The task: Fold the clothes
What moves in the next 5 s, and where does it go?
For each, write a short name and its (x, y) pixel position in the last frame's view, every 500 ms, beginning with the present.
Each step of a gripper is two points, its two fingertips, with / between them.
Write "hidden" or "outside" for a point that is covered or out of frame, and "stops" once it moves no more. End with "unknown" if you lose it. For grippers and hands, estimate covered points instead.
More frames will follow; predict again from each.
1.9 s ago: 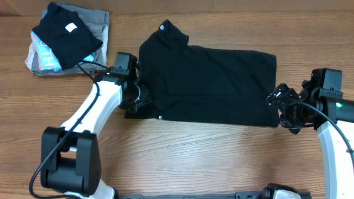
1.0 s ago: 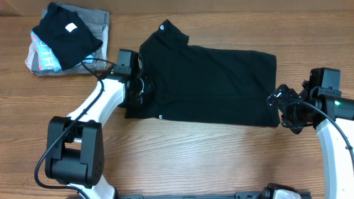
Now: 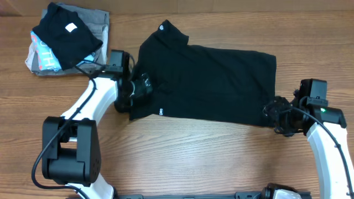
black t-shirt: (202, 81) (198, 83) (195, 84) (190, 91) (188, 96) stops
robot's left gripper: (131, 99)/(151, 88) (126, 108)/(141, 102) (124, 105)/(129, 103) (115, 111)/(116, 110) (110, 124)/(110, 124) (110, 129)/(110, 129) (110, 90)/(134, 81) (136, 46)/(163, 41) (130, 49)/(154, 43) (134, 49)/(154, 44) (135, 48)/(154, 44)
robot's right gripper: (262, 110)/(274, 123) (259, 116)/(264, 121) (260, 116)/(260, 116) (261, 126)/(261, 126) (269, 136)/(269, 136) (281, 133)/(281, 133) (284, 81)/(300, 97) (250, 83)/(266, 96) (248, 87)/(266, 99) stops

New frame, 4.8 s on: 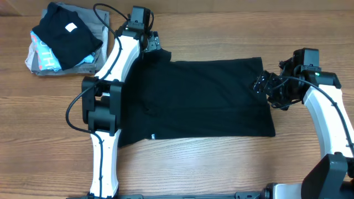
black t-shirt: (188, 98) (188, 98) (188, 98) (188, 98) (188, 98) (188, 98) (188, 98) (188, 98) (188, 99) (188, 103) (189, 109)
robot's left gripper: (134, 47)/(154, 43) (136, 46)/(151, 43) (142, 45)/(145, 44) (143, 48)/(143, 48) (142, 52)/(143, 52) (142, 53)/(143, 53) (142, 53)/(142, 53) (141, 57)/(141, 57) (125, 51)/(125, 51) (122, 72)/(122, 72) (119, 90)/(120, 90)
robot's right gripper: (249, 88)/(268, 100) (251, 85)/(268, 96) (253, 83)/(267, 93) (261, 51)/(272, 60) (260, 55)/(272, 61) (254, 60)/(265, 65) (251, 60)/(258, 63) (258, 66)/(258, 66) (266, 60)/(266, 60) (271, 66)/(271, 66) (273, 76)/(273, 76)

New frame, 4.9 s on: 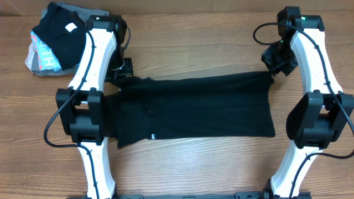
black t-shirt: (189, 108) (188, 111) (188, 113) (188, 115) stops
robot's left gripper: (120, 87)/(120, 87) (120, 92)/(120, 91) (122, 107)/(122, 107) (121, 116)/(121, 116) (107, 121)/(134, 120) (127, 108)/(127, 108) (155, 98)/(169, 98) (147, 104)/(161, 103) (149, 109)/(152, 109) (142, 122)/(144, 122) (130, 122)/(157, 124)
robot's right gripper: (273, 74)/(273, 74) (280, 82)/(280, 82) (279, 88)/(279, 88) (276, 91)/(281, 94) (271, 89)/(287, 99) (269, 88)/(276, 92) (252, 98)/(259, 101) stops

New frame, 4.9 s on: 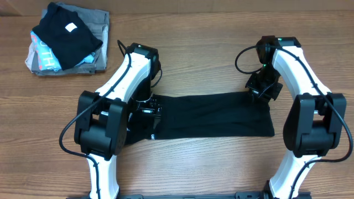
black t-shirt: (188, 116) (188, 116) (188, 116) (188, 116) (188, 116) (188, 116) (188, 116) (192, 116) (196, 116) (199, 117) (193, 117)
robot's left gripper: (127, 124)/(154, 126) (155, 115)/(163, 115) (158, 114)/(166, 114) (141, 123)/(152, 123) (131, 128)/(139, 128) (122, 111)/(150, 110) (122, 107)/(150, 106) stops
robot's right gripper: (253, 102)/(260, 105) (249, 104)/(249, 104) (256, 113)/(257, 113) (276, 118)/(276, 118) (279, 113)/(279, 113) (275, 91)/(292, 111) (267, 98)/(280, 117) (254, 101)/(265, 116) (255, 118)/(256, 119) (279, 113)/(280, 113) (254, 110)/(255, 111)

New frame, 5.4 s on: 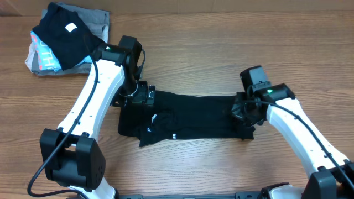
robot's right gripper: (240, 115)/(241, 115) (225, 111)/(234, 115) (227, 99)/(247, 109) (225, 102)/(243, 109) (224, 105)/(231, 109) (211, 103)/(216, 105) (218, 108)/(235, 116) (252, 101)/(274, 114) (247, 108)/(261, 121) (234, 111)/(241, 121) (234, 121)/(234, 122)

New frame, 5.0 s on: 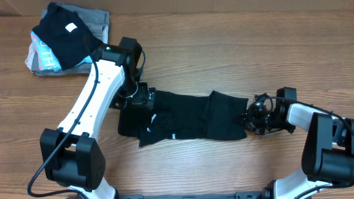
black t-shirt: (183, 116) (192, 115) (202, 114) (197, 114) stops
robot's left gripper: (123, 109)/(151, 108) (123, 108)/(151, 107) (123, 108)/(151, 107) (123, 108)/(151, 107) (123, 108)/(151, 107) (123, 109)/(151, 108) (123, 109)/(151, 108) (123, 109)/(151, 108) (123, 109)/(151, 108) (124, 111)/(151, 110) (135, 110)/(159, 110)
robot's right gripper: (234, 121)/(234, 122) (261, 118)/(262, 119) (247, 117)/(248, 117) (226, 118)/(227, 118) (215, 119)/(224, 122) (206, 102)/(227, 109) (208, 103)/(212, 105) (212, 109)/(214, 110) (207, 118)/(210, 119) (205, 136)/(208, 137) (213, 118)/(238, 126)

